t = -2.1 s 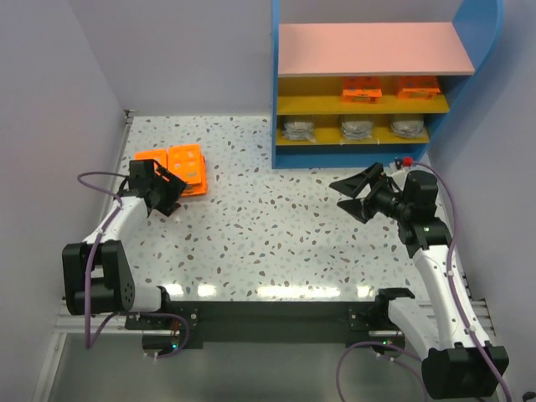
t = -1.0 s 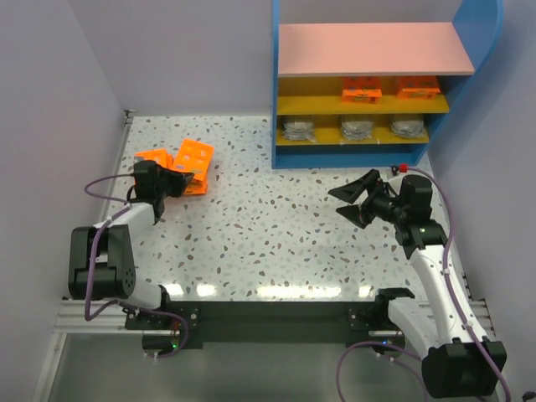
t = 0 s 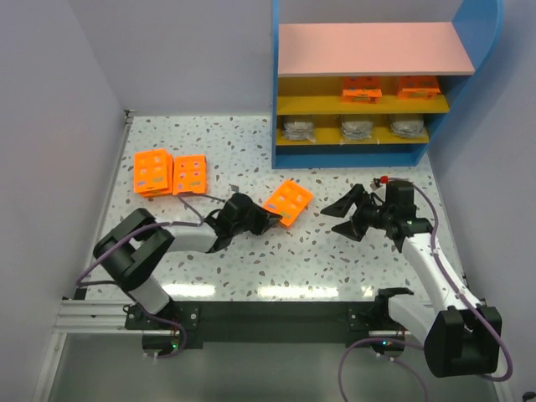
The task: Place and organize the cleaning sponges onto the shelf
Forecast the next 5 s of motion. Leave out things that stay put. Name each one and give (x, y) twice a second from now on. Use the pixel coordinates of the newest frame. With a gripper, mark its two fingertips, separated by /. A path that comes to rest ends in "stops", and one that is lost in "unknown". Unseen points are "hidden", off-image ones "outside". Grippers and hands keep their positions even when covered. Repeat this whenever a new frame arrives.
orange sponge box: (287, 203) (316, 217) (316, 217) (316, 217) (322, 219) (325, 220) (324, 215) (326, 187) (344, 79) (390, 41) (429, 29)
robot's left gripper: (280, 216)/(280, 216) (305, 238)/(313, 220) (264, 218)/(276, 201) (272, 201)/(272, 201) (298, 224)/(298, 224) (303, 240)/(303, 240) (303, 238)/(303, 238) (255, 190)/(255, 190) (241, 193)/(241, 193) (236, 193)/(236, 193) (235, 197)/(235, 197)
robot's right gripper: (322, 211)/(332, 227) (321, 228)/(335, 244) (318, 237)/(329, 256) (311, 231)/(320, 251) (313, 229)/(321, 249) (327, 235)/(332, 252) (330, 234)/(330, 234) (330, 208)/(330, 208) (352, 102)/(352, 102) (396, 44)/(396, 44) (446, 39)/(446, 40)

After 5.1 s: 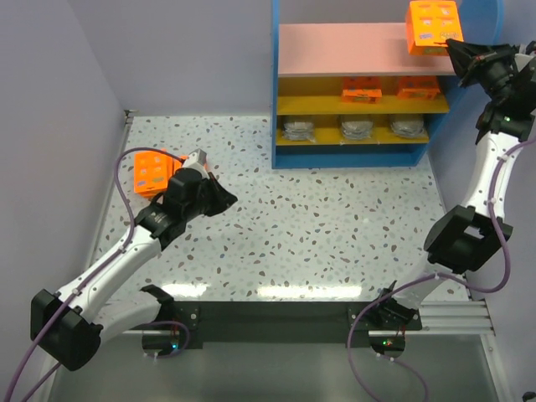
orange sponge box: (434, 28) (426, 42) stops
orange sponge box: (152, 171) (152, 171) (152, 171) (152, 171) (152, 171) (156, 171) (184, 173) (229, 178) (241, 183) (241, 183) (237, 180)
orange sponge box: (156, 176) (156, 176) (156, 176) (156, 176) (156, 176) (159, 176) (183, 178) (226, 184) (236, 191) stops
orange sponge box: (190, 175) (190, 175) (190, 175) (190, 175) (190, 175) (193, 175) (214, 177) (259, 175) (264, 176) stops
robot's left gripper: (235, 197)/(235, 197) (237, 199)/(237, 199) (227, 193)/(240, 189) (170, 166)/(186, 155) (147, 143)/(158, 133) (124, 169)/(130, 163) (158, 179)/(162, 175) (210, 200)/(213, 198) (224, 217)/(226, 216) (208, 213)/(210, 212) (196, 220)/(198, 218)
robot's right gripper: (447, 41)/(446, 41) (439, 55)/(439, 55) (449, 41)/(437, 65) (361, 118)/(365, 136) (338, 207)/(349, 221) (333, 212)/(345, 225) (329, 209)/(341, 223) (324, 216)/(336, 229) (285, 216)/(297, 228) (251, 193)/(261, 205) (246, 195)/(247, 197)

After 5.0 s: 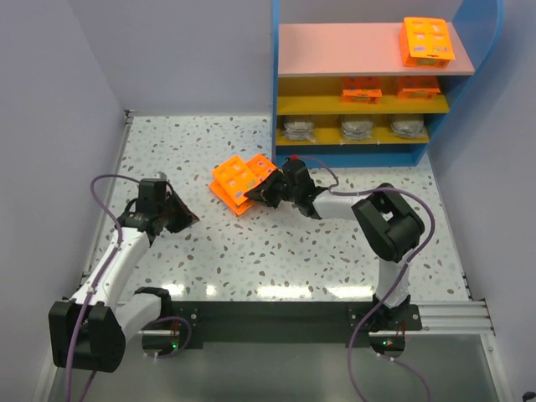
orange sponge box: (237, 179) (282, 146) (325, 106) (351, 45) (360, 39) (371, 39) stops
orange sponge box: (236, 191) (236, 191) (236, 191) (236, 191) (236, 191) (236, 191) (236, 191) (236, 191) (236, 191) (240, 198) (251, 216)
robot's left gripper: (195, 220)/(197, 218) (192, 216)/(194, 214) (194, 208)/(196, 207) (196, 207)/(197, 206) (194, 206)/(196, 205) (194, 206)/(195, 205) (194, 206)/(195, 205) (196, 193)/(202, 188) (203, 162)/(211, 156) (217, 169)/(221, 167) (233, 201)/(235, 200)
robot's right gripper: (246, 195)/(246, 195) (262, 196)/(262, 196) (341, 112)/(341, 113) (346, 61)/(346, 62) (358, 49)/(358, 49) (374, 48)/(374, 48) (371, 46)/(368, 58) (370, 89)/(370, 109) (309, 213)/(323, 227) (284, 221)/(300, 232) (266, 222)/(282, 233)

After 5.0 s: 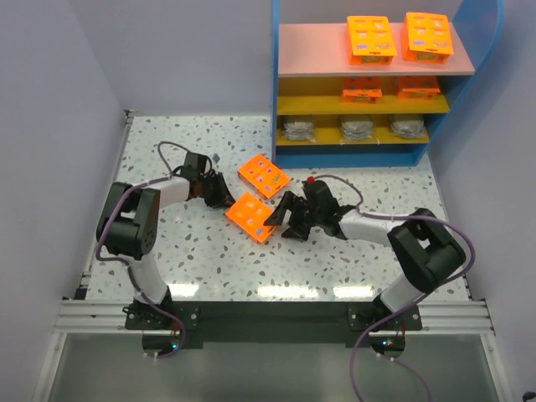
orange sponge box: (252, 217) (272, 190) (298, 134) (325, 55) (317, 41) (311, 42) stops
orange sponge box: (264, 176) (264, 176) (264, 176) (264, 176) (264, 176) (264, 176) (264, 176) (264, 176) (266, 180) (279, 208) (285, 222)
robot's left gripper: (234, 204)/(236, 203) (229, 208)/(230, 208) (186, 164)/(188, 163) (190, 180)/(192, 179) (190, 182)/(192, 180) (194, 185)/(196, 183) (200, 166)/(201, 165) (232, 147)/(232, 147) (254, 159)/(254, 159) (263, 197)/(263, 197) (261, 216)/(261, 216)
robot's right gripper: (264, 223)/(281, 234) (268, 227)/(268, 227) (303, 161)/(304, 161) (322, 73)/(322, 74) (315, 53)/(315, 53) (310, 45)/(309, 56) (300, 84)/(303, 102) (304, 204)/(316, 215) (308, 233)/(323, 245) (300, 238)/(313, 251) (293, 233)/(303, 244)

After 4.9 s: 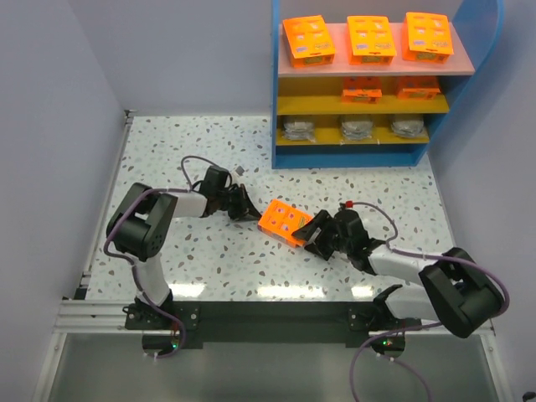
orange sponge box: (285, 223) (291, 219) (303, 191) (324, 126) (319, 105) (310, 95) (304, 94) (301, 93) stops
robot's left gripper: (261, 216)/(261, 216) (254, 213)/(254, 213) (221, 172)/(221, 172) (219, 181)/(219, 181) (216, 185)/(216, 185) (215, 189)/(215, 189) (214, 193)/(214, 193) (213, 192)/(213, 192) (212, 192)/(212, 192) (206, 189)/(220, 183) (205, 154)/(222, 147)
robot's right gripper: (293, 234)/(305, 246) (302, 229)/(302, 229) (313, 201)/(313, 201) (329, 136)/(329, 136) (322, 113)/(322, 113) (308, 99)/(308, 100) (300, 104)/(300, 104) (291, 100)/(292, 102) (283, 97)/(285, 106) (304, 104)/(312, 126) (304, 207)/(329, 214)

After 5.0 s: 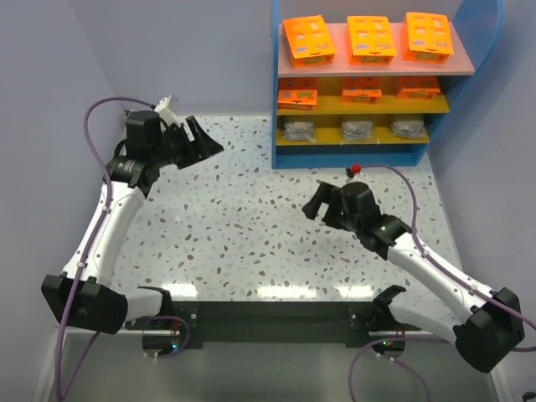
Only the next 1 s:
robot's left gripper: (205, 154)/(222, 147) (205, 119)/(222, 114) (200, 105)/(216, 103)
robot's right gripper: (304, 207)/(329, 214) (349, 250)/(349, 250) (345, 249)/(361, 259)

